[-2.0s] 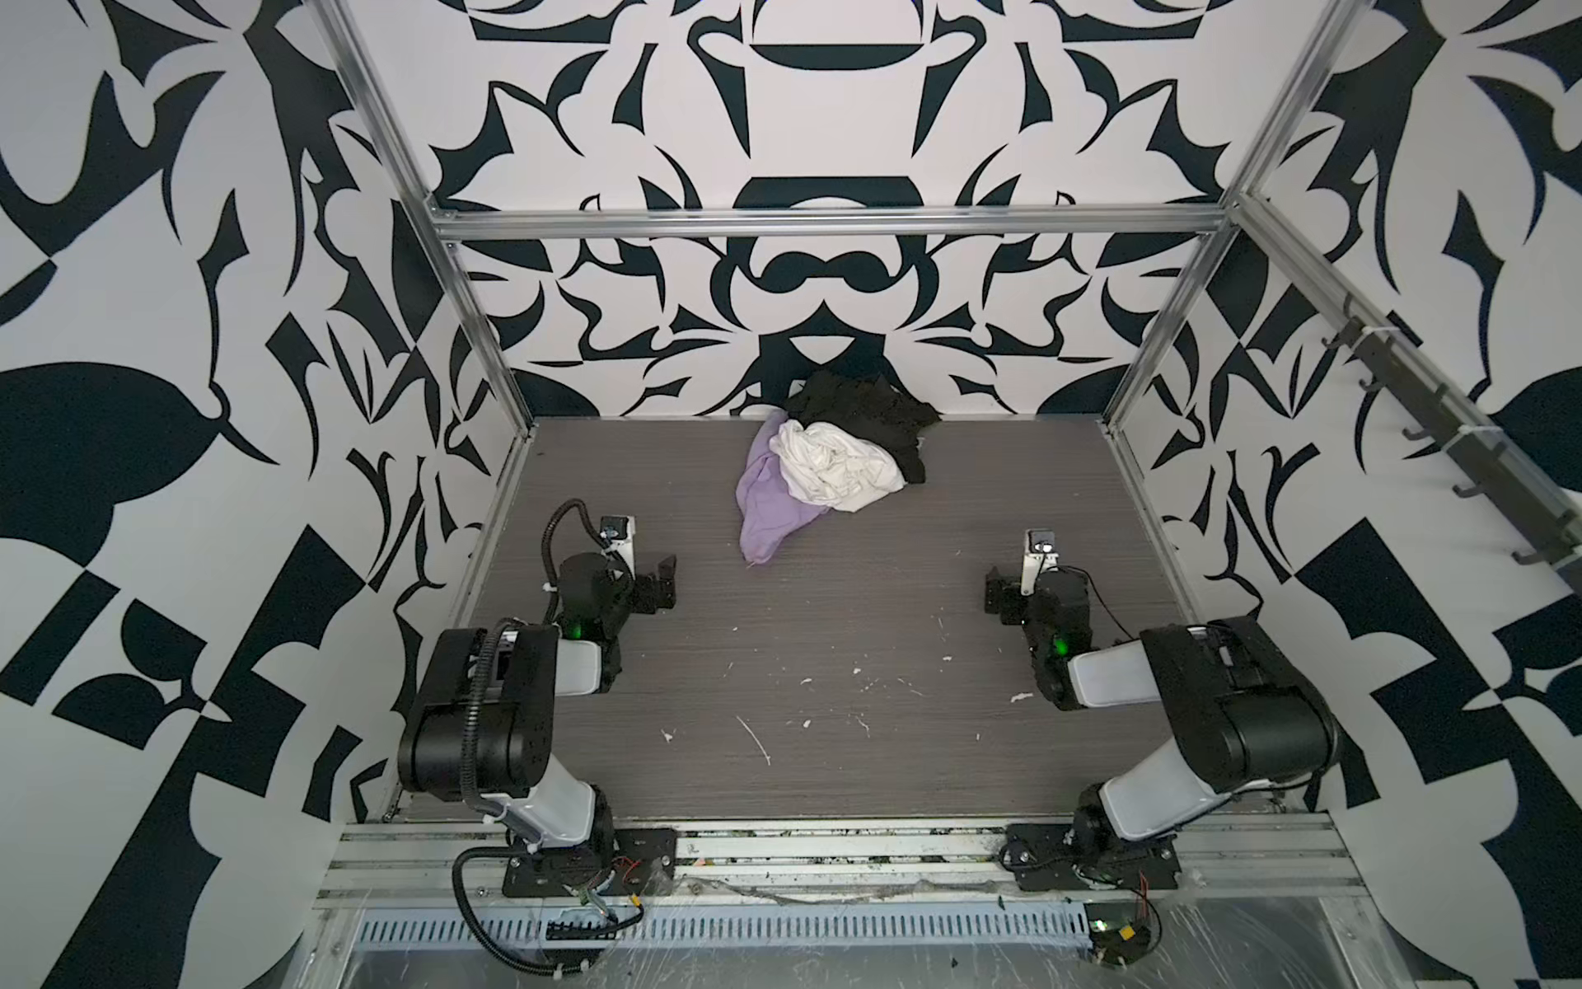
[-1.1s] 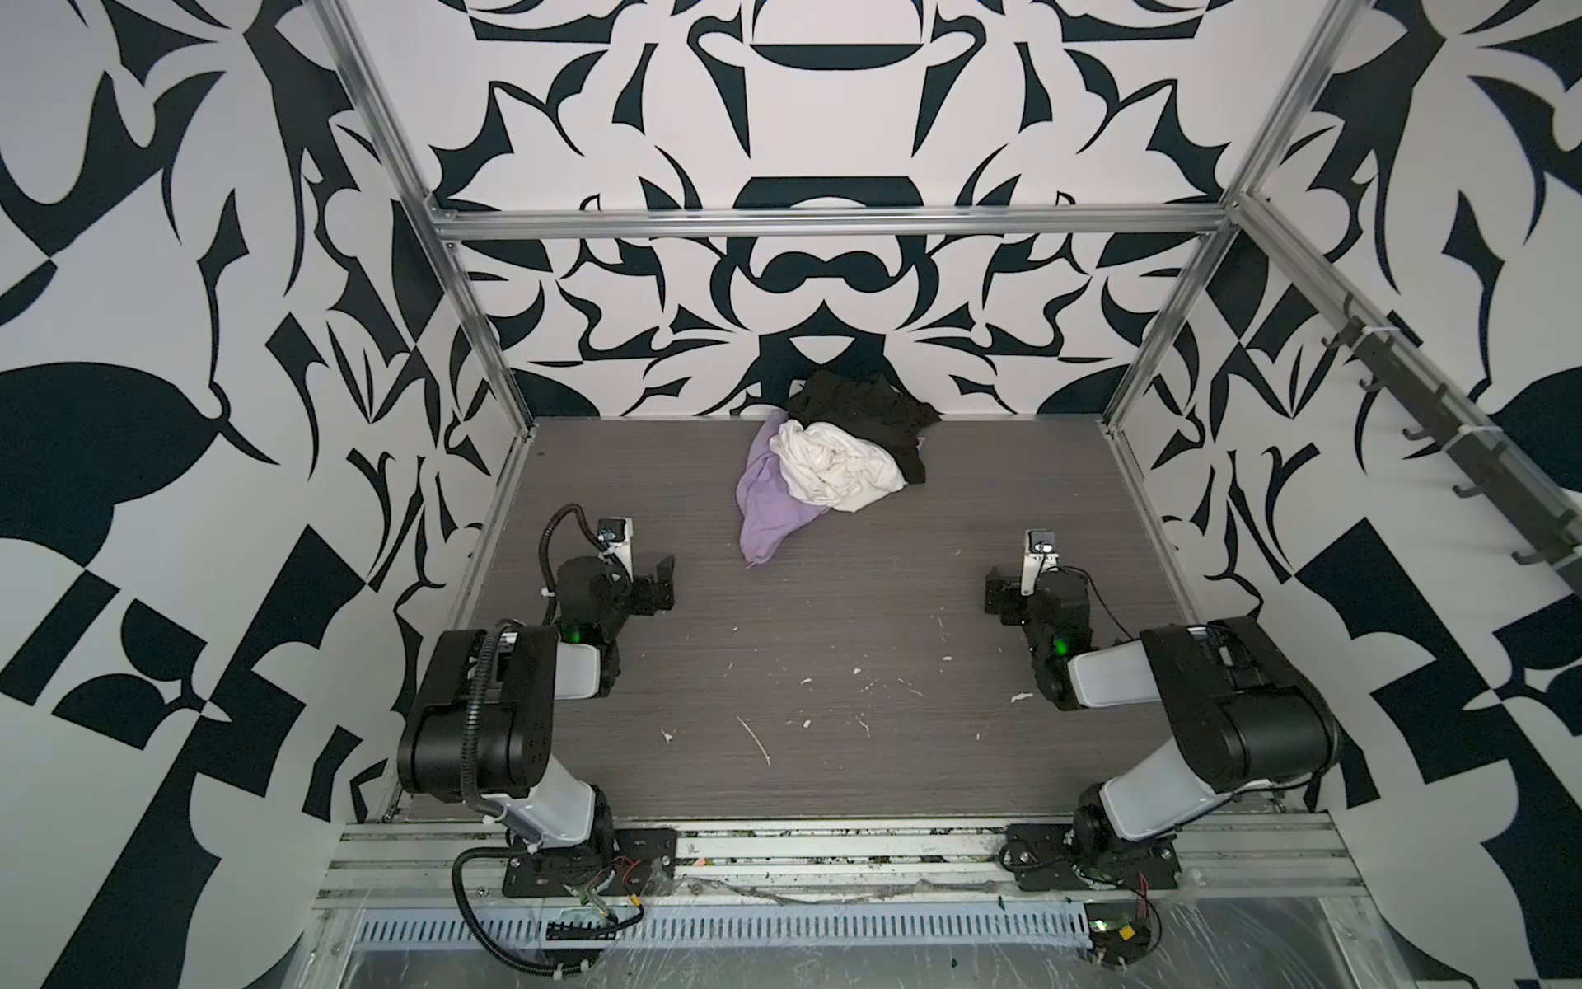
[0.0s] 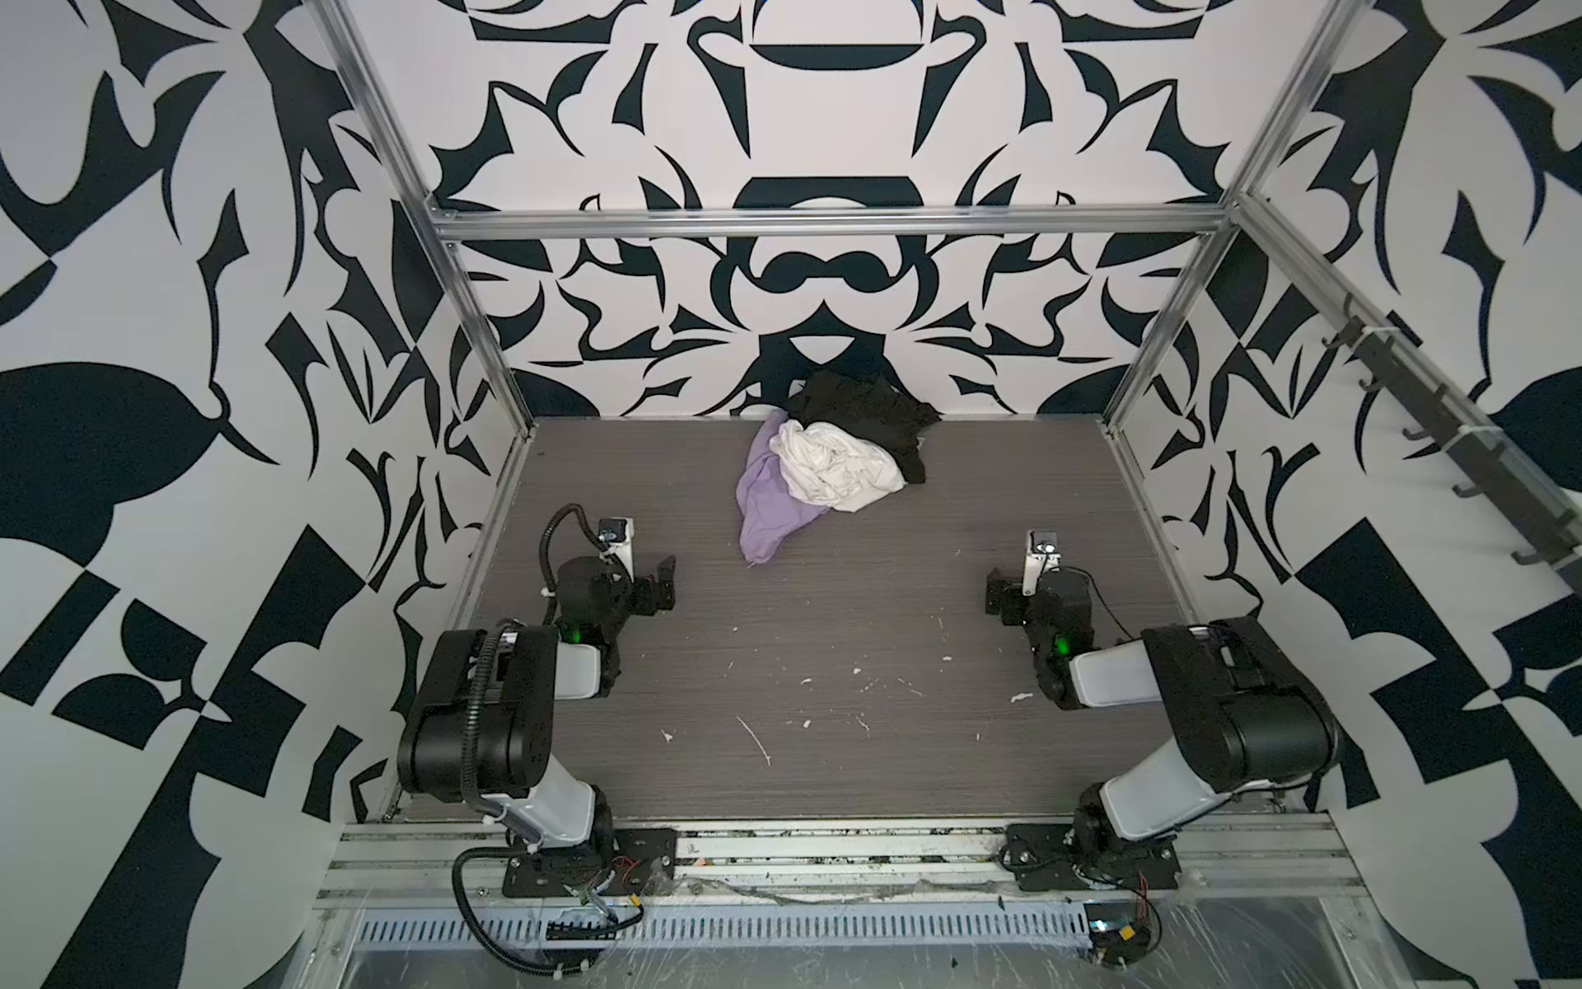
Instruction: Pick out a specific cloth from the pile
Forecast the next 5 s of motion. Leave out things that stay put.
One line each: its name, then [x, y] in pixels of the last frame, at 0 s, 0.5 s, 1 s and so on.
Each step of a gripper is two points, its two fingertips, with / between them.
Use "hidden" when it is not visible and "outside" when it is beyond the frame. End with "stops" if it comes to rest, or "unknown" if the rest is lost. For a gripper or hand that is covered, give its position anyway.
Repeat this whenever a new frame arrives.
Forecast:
robot's left gripper: [614, 555]/[671, 558] [613, 556]/[670, 558] [590, 517]/[652, 509] [623, 535]/[677, 512] [687, 548]/[729, 527] [738, 541]/[763, 526] [747, 526]/[768, 513] [728, 534]/[749, 520] [737, 530]/[756, 514] [753, 522]/[774, 503] [763, 521]/[770, 514]
robot's right gripper: [997, 571]/[1059, 572] [998, 571]/[1059, 573] [1007, 533]/[1071, 538] [958, 527]/[1019, 526] [887, 554]/[942, 541] [837, 552]/[880, 550] stops

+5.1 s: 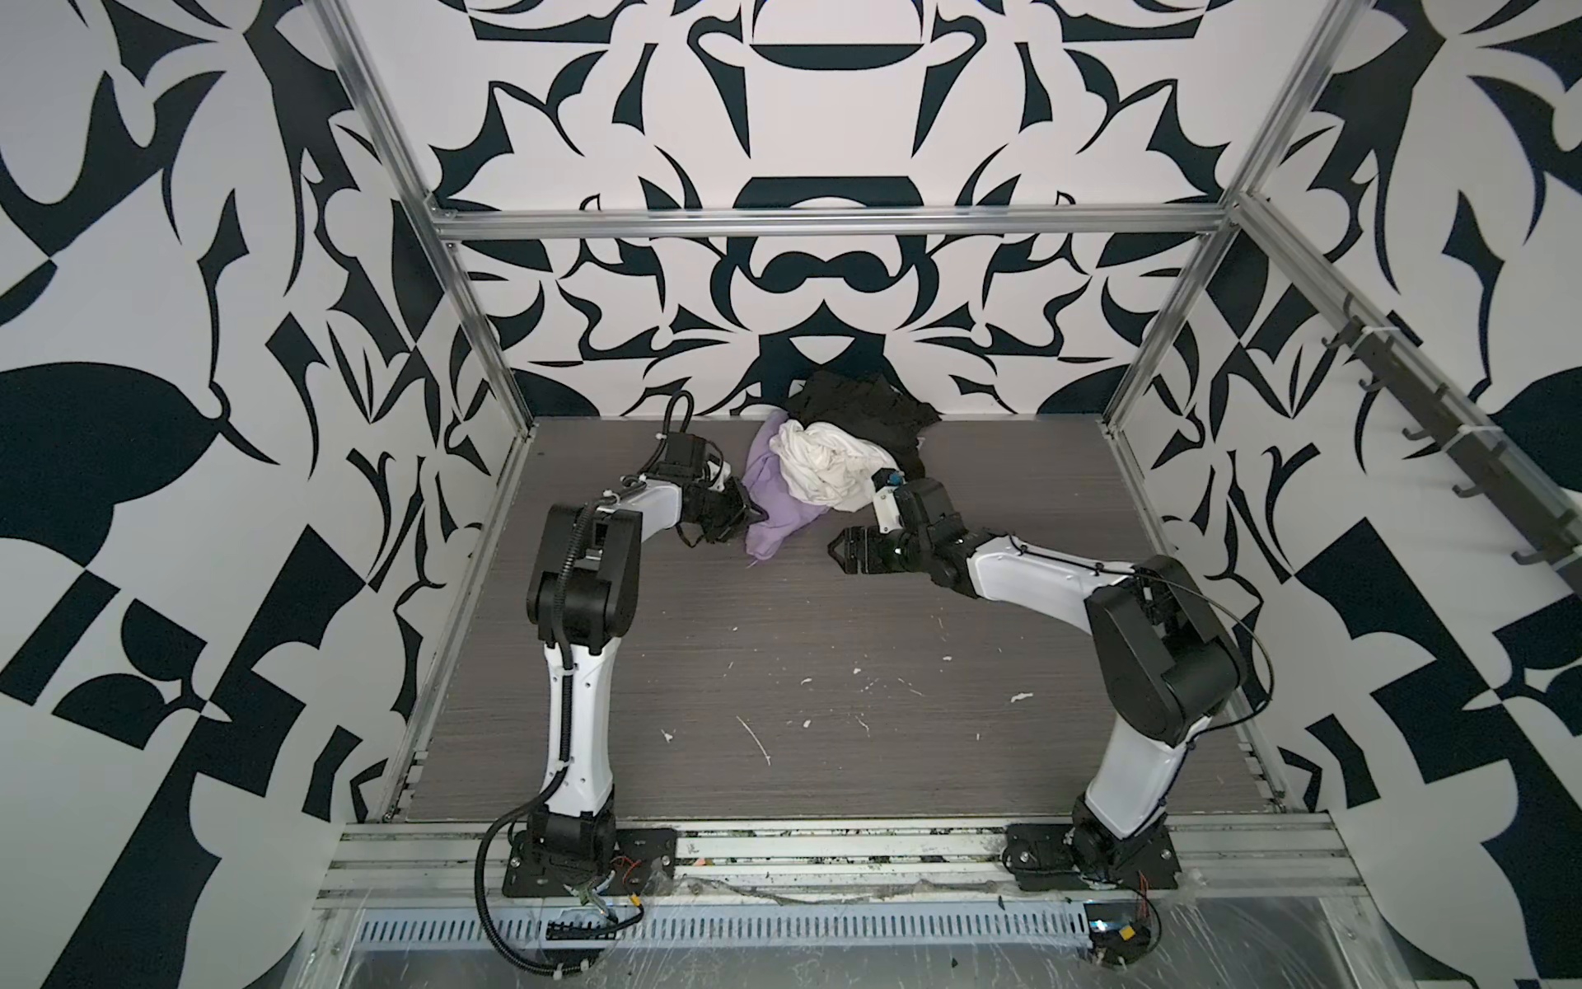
purple cloth: [779, 490] [779, 487] [784, 485] [788, 480] [791, 472] [796, 467] stops
robot's left gripper: [764, 520]/[769, 515] [770, 513]/[772, 511] [777, 504]/[779, 503] [782, 489]/[783, 488] [788, 476]/[790, 475] [795, 463]/[796, 462] [795, 453]/[797, 451] [800, 450]/[802, 449] [799, 442]/[801, 440] stops

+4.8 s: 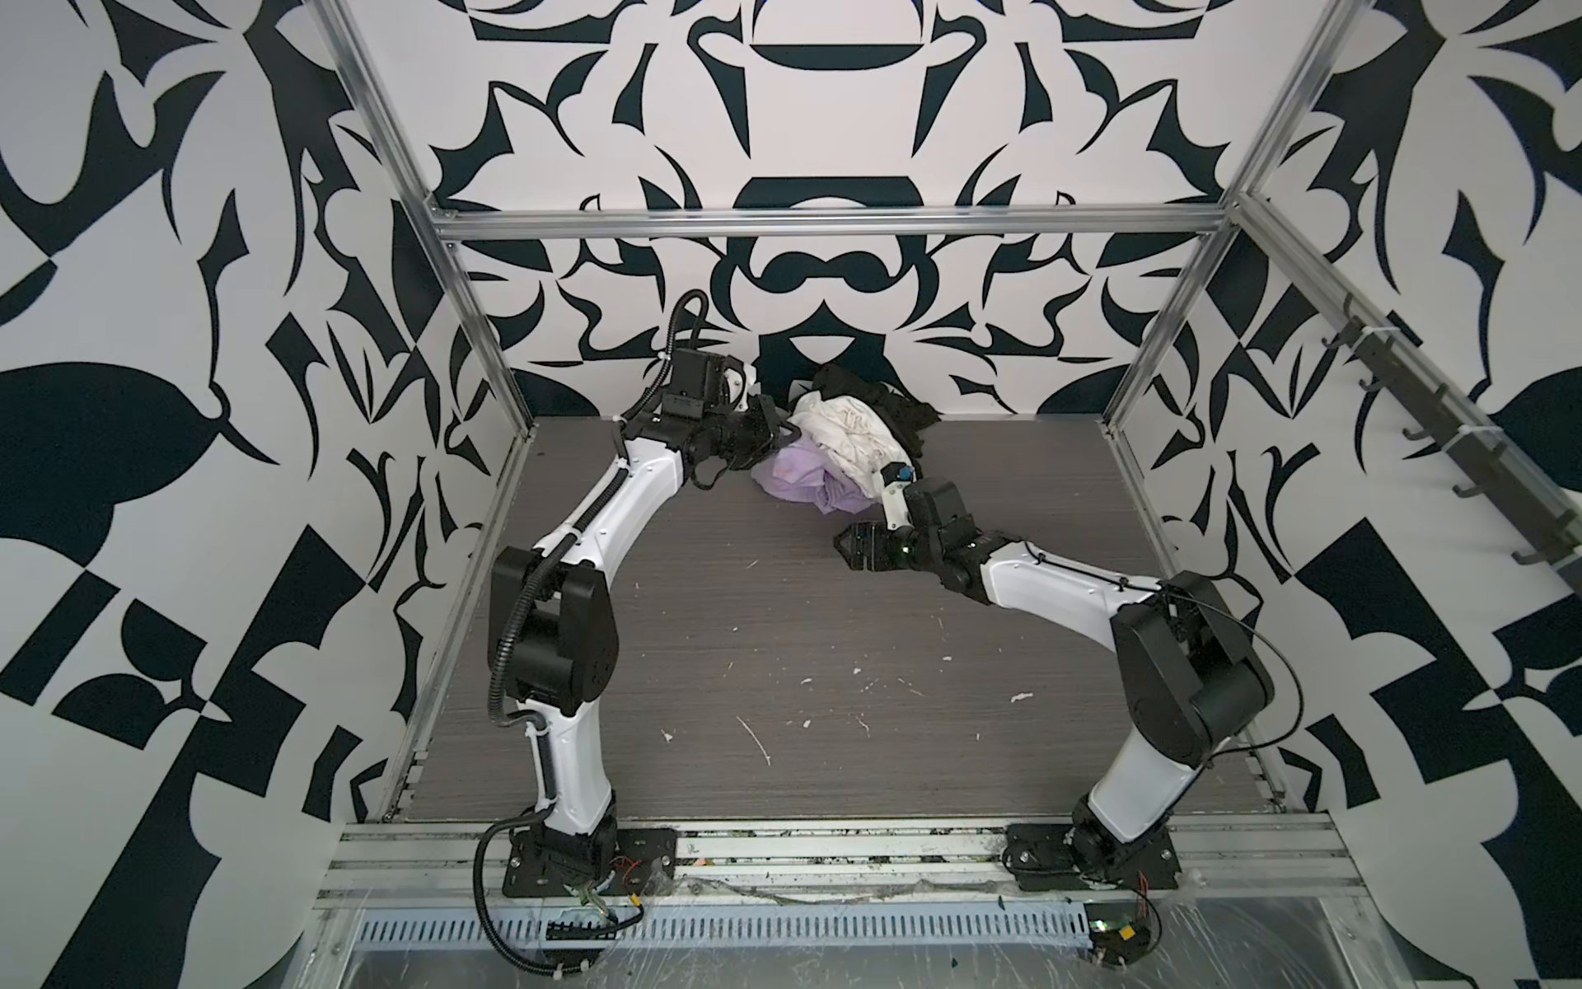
robot's left gripper: [799, 434]/[801, 433] [799, 428]/[800, 427] [798, 423]/[800, 422] [797, 420]/[799, 419] [796, 415]/[798, 414] [797, 416]/[799, 415] [797, 416]/[799, 415] [797, 416]/[799, 415] [798, 415]/[800, 413] [800, 409]/[802, 407] [800, 402]/[802, 401]
robot's right gripper: [835, 542]/[877, 540] [836, 545]/[877, 543] [836, 545]/[877, 543] [844, 531]/[886, 527] [850, 533]/[884, 512] [826, 537]/[859, 492] [815, 504]/[849, 466] [818, 488]/[826, 478] [822, 479]/[823, 477] [825, 460]/[826, 458] [828, 445]/[830, 443]

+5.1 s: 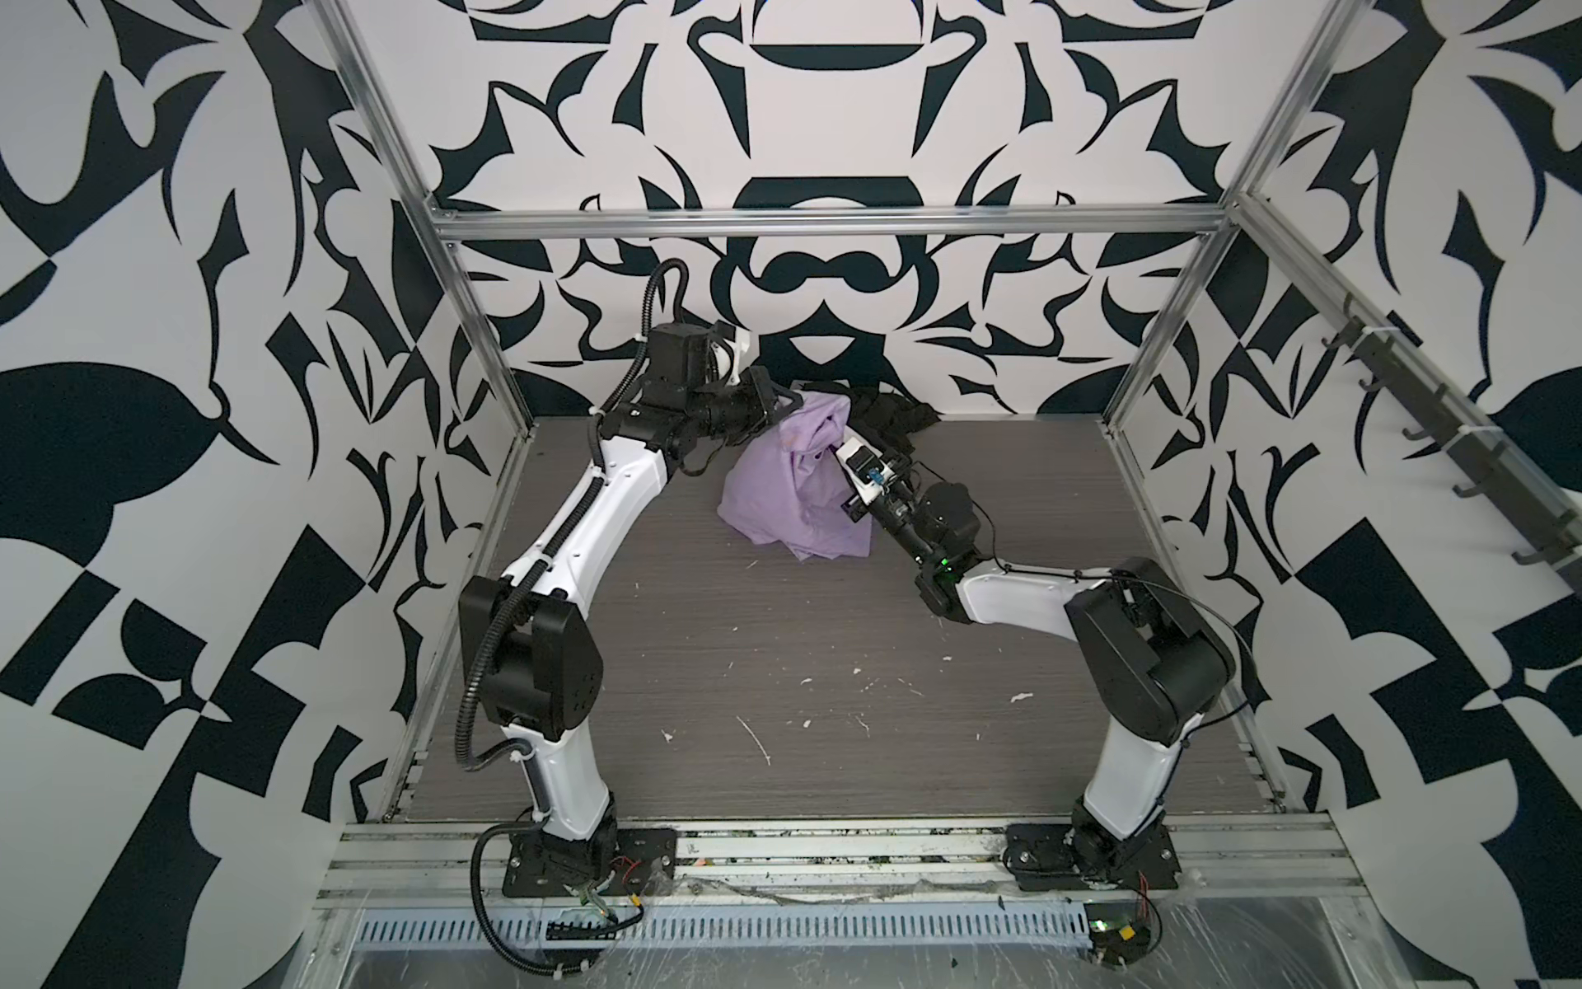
purple cloth: [796, 482] [794, 480] [794, 487] [794, 487] [796, 487] [796, 487] [791, 491] [784, 491] [773, 491] [765, 521] [783, 613]
robot's left gripper: [800, 402]/[802, 401] [798, 393]/[800, 392] [797, 391]/[799, 389] [797, 389]/[799, 387] [795, 383]/[797, 381] [792, 378]/[794, 376] [789, 377]/[791, 375] [783, 366]/[784, 365] [789, 373]/[791, 372] [781, 400]/[782, 399] [832, 479]/[833, 478]
robot's right gripper: [828, 442]/[830, 440] [827, 438]/[829, 436] [829, 436]/[831, 435] [826, 440]/[828, 438] [828, 436]/[830, 434] [823, 438]/[826, 436] [812, 447]/[814, 445] [800, 458]/[802, 456] [782, 482]/[784, 479] [776, 520]/[778, 517] [805, 567]/[806, 563]

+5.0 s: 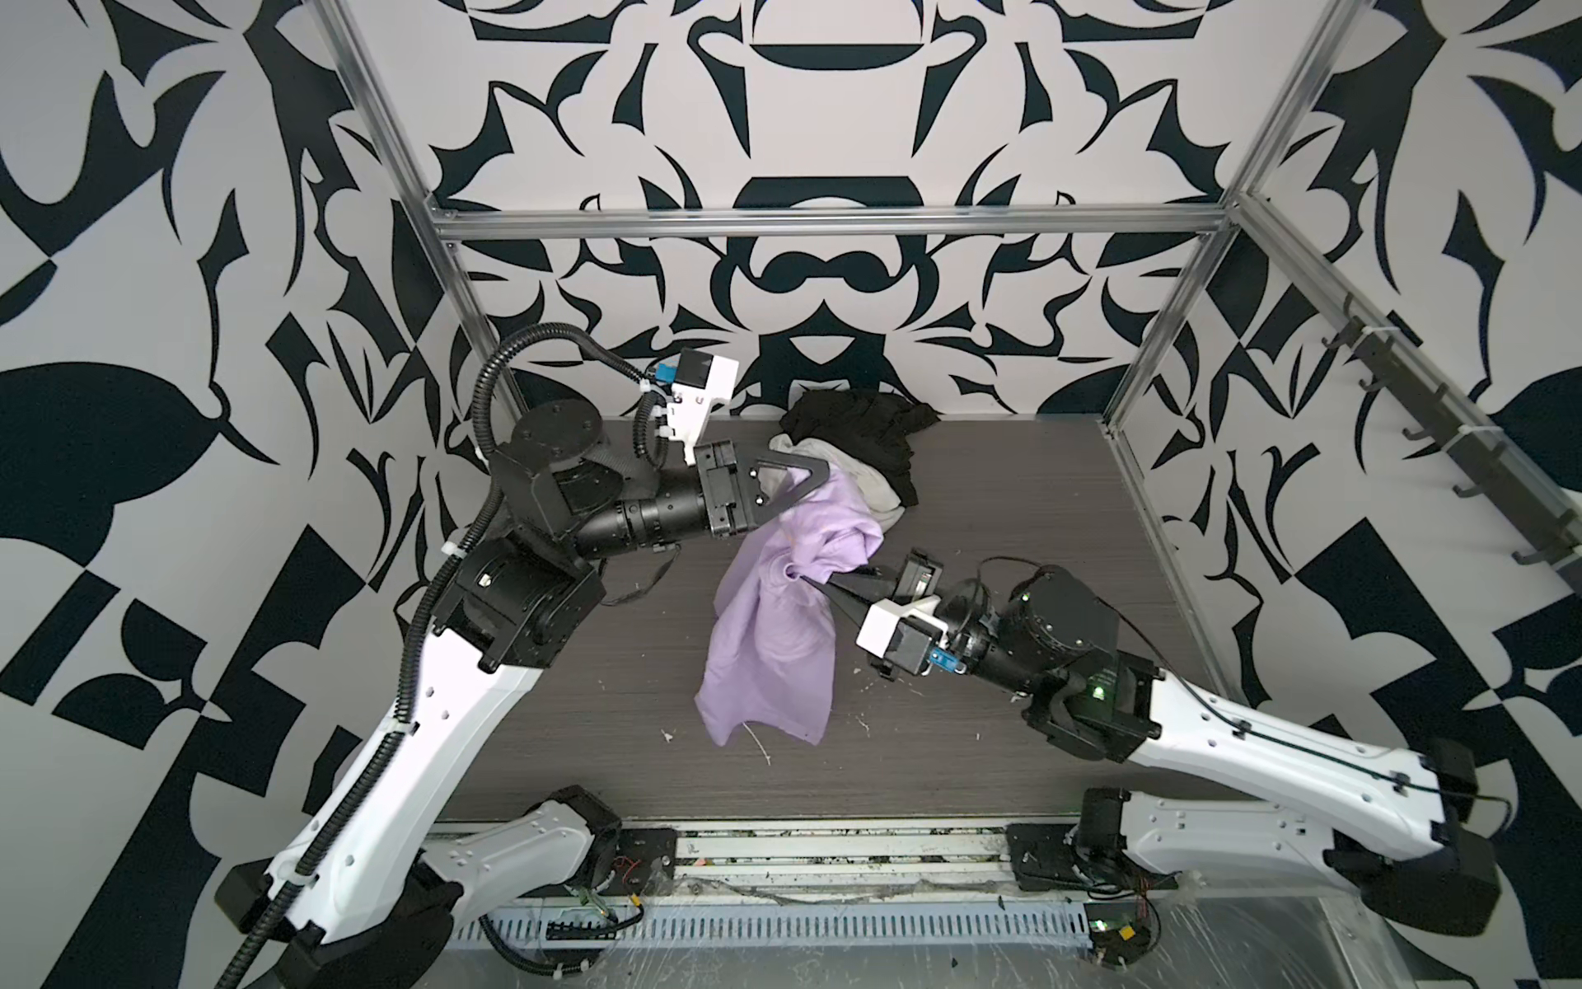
purple cloth: [781, 608] [814, 673] [807, 673] [806, 689] [806, 702] [813, 715] stops
robot's left gripper: [830, 473]/[831, 472] [835, 554]/[837, 553] [767, 548]/[769, 547] [763, 601]/[765, 599] [748, 690]/[749, 688] [729, 745]/[746, 724] [709, 706]/[747, 675] [600, 619]/[665, 606] [605, 582]/[664, 582] [606, 557]/[665, 557] [617, 556]/[657, 557]
robot's right gripper: [800, 566]/[802, 562] [816, 597]/[818, 593] [823, 577]/[825, 575] [826, 612]/[827, 609] [865, 707]/[867, 705] [869, 744]/[879, 736] [887, 731]/[911, 713] [968, 599]/[1014, 583] [998, 590]/[1060, 587] [997, 566]/[1060, 567] [1025, 570]/[1028, 570]

